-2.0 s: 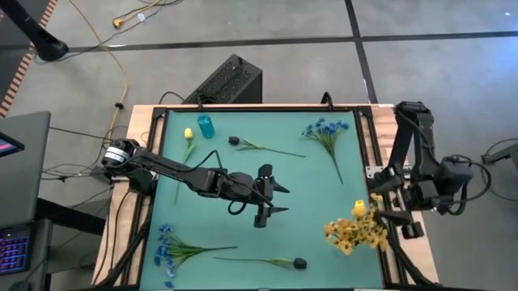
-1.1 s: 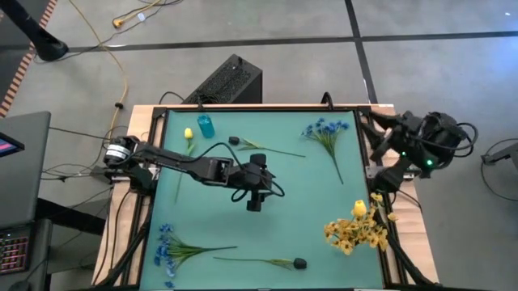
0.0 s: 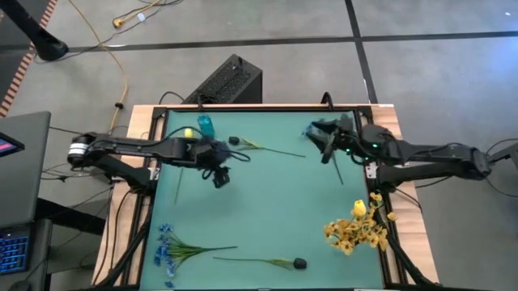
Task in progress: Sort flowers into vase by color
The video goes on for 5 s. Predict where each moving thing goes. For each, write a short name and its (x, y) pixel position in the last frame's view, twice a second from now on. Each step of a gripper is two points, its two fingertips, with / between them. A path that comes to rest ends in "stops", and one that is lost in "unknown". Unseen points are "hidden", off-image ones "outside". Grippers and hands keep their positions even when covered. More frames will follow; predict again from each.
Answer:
yellow tulip: (185, 160) (185, 160) (185, 160) (185, 157) (185, 151) (192, 134) (215, 133) (245, 162) (273, 198) (301, 225) (328, 253)
robot's left gripper: (225, 156)/(230, 167) (186, 155)/(197, 160) (183, 160)/(194, 164) (185, 163)/(188, 164) (186, 156)/(187, 156) (189, 135)/(189, 135) (216, 139)/(216, 139) (247, 172)/(247, 172) (281, 214)/(281, 214) (306, 247)/(306, 247) (339, 268)/(339, 268)
robot's right gripper: (306, 134)/(312, 124) (291, 145)/(297, 135) (291, 148)/(296, 137) (292, 150)/(297, 139) (293, 152)/(298, 141) (293, 152)/(298, 142) (292, 152)/(297, 142) (294, 162)/(297, 149) (311, 167)/(311, 154) (320, 175)/(319, 161) (329, 176)/(328, 163)

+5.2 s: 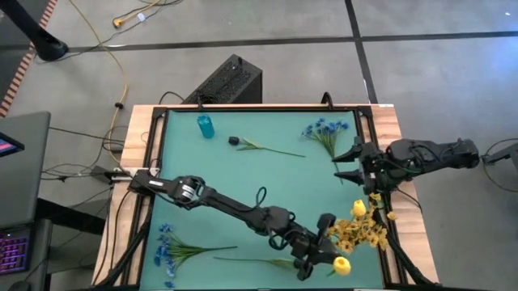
yellow tulip: (339, 264) (342, 265) (348, 256) (352, 246) (352, 243) (351, 243) (346, 240) (345, 235) stops
yellow tulip: (355, 217) (355, 217) (361, 219) (366, 220) (366, 221) (374, 234) (379, 242) stops
bunch of small yellow flowers: (357, 231) (357, 231) (360, 232) (362, 232) (363, 232) (365, 239) stops
robot's left gripper: (346, 268)/(346, 268) (349, 261)/(349, 261) (351, 254)/(351, 254) (352, 247)/(352, 247) (350, 247)/(350, 247) (348, 246)/(348, 246) (347, 244)/(345, 248) (341, 241)/(336, 252) (325, 231)/(321, 242) (299, 206)/(295, 216) (267, 190)/(265, 196)
robot's right gripper: (334, 175)/(332, 161) (335, 174)/(334, 161) (335, 174)/(334, 161) (335, 174)/(334, 161) (335, 174)/(334, 161) (335, 174)/(334, 161) (335, 174)/(334, 161) (335, 174)/(333, 161) (335, 174)/(334, 161) (335, 174)/(333, 160) (327, 156)/(331, 144)

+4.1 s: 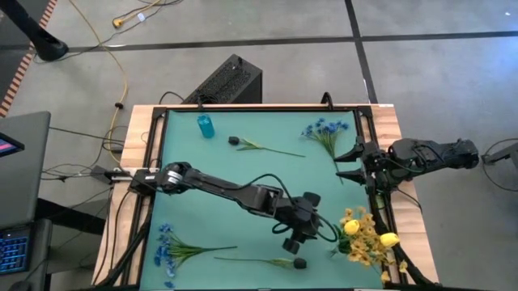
robot's left gripper: (322, 227)/(317, 238) (291, 201)/(287, 211) (262, 187)/(261, 193) (245, 178)/(245, 183) (236, 179)/(236, 183) (237, 180)/(237, 185) (233, 180)/(233, 184) (233, 179)/(233, 183) (231, 178)/(231, 182) stops
robot's right gripper: (335, 174)/(333, 161) (335, 172)/(333, 159) (325, 151)/(330, 140) (314, 142)/(322, 134) (300, 146)/(308, 137) (288, 147)/(295, 139) (281, 151)/(288, 143) (285, 155)/(291, 146) (287, 157)/(293, 148) (286, 159)/(287, 157) (289, 156)/(289, 156)

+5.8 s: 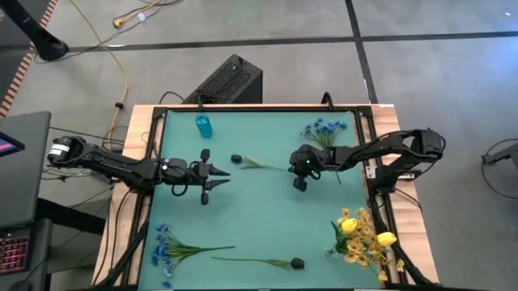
black tulip: (262, 166) (264, 167) (264, 167) (263, 168) (267, 166) (261, 156) (254, 146) (252, 143) (248, 148) stops
robot's left gripper: (231, 175)/(231, 180) (231, 175)/(231, 179) (231, 176)/(231, 180) (231, 176)/(231, 180) (231, 175)/(231, 180) (240, 180)/(239, 184) (246, 174)/(247, 180) (262, 157)/(266, 171) (265, 151)/(269, 165) (264, 148)/(268, 161) (266, 155)/(267, 158)
robot's right gripper: (289, 171)/(289, 170) (289, 175)/(291, 169) (282, 176)/(285, 168) (287, 176)/(288, 174) (289, 173)/(289, 173) (285, 165)/(285, 165) (277, 155)/(277, 155) (275, 159)/(275, 159) (274, 163)/(274, 163) stops

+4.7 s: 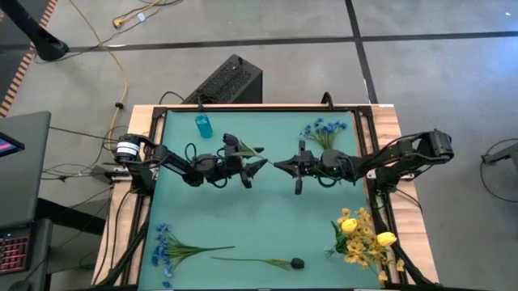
black tulip: (248, 150) (247, 153) (232, 141) (218, 130) (204, 118) (191, 106) (181, 96) (189, 97) (193, 96) (196, 96) (203, 106)
robot's left gripper: (264, 149)/(268, 160) (267, 158)/(267, 159) (267, 159)/(267, 159) (254, 153)/(254, 153) (213, 115)/(213, 115) (187, 101)/(187, 101) (188, 100)/(188, 100) (192, 103)/(192, 103) (194, 104)/(194, 104) (198, 107)/(198, 107) (194, 112)/(200, 118)
robot's right gripper: (274, 164)/(274, 164) (274, 168)/(274, 166) (274, 172)/(274, 169) stops

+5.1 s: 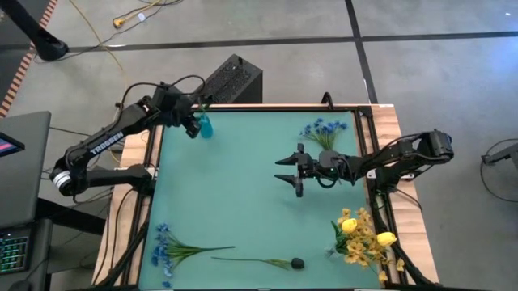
black tulip: (267, 262) (267, 262) (267, 262) (267, 262) (267, 262) (267, 262) (267, 262) (267, 262) (267, 262) (267, 260) (270, 249)
robot's left gripper: (194, 113)/(199, 119) (189, 125)/(194, 131) (205, 152)/(208, 159) (221, 178)/(222, 186) (239, 217)/(238, 227) (251, 247)/(249, 257) (247, 250)/(246, 260) (245, 251)/(243, 261) (246, 254)/(243, 264) (245, 256)/(245, 257) (250, 244)/(250, 244)
robot's right gripper: (274, 175)/(275, 163) (274, 175)/(275, 163) (274, 176)/(275, 163) (274, 176)/(275, 164) (275, 184)/(275, 172) (276, 190)/(275, 177) (276, 192)/(276, 179) (277, 196)/(276, 183) stops

